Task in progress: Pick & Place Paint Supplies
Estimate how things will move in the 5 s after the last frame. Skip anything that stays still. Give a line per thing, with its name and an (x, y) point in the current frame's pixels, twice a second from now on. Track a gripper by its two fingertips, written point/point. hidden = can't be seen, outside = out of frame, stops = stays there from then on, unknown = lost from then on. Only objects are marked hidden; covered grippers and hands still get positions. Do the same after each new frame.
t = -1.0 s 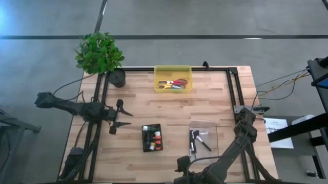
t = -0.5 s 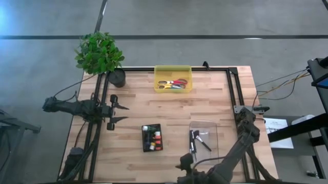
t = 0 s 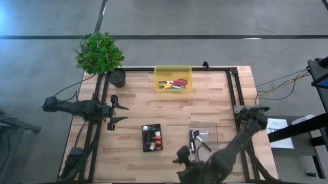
robot's right gripper: (176, 172)/(173, 162) (187, 155)/(180, 146) (206, 143)/(200, 133) (217, 143)/(210, 134) (217, 137)/(211, 127) (210, 125)/(207, 115) stops

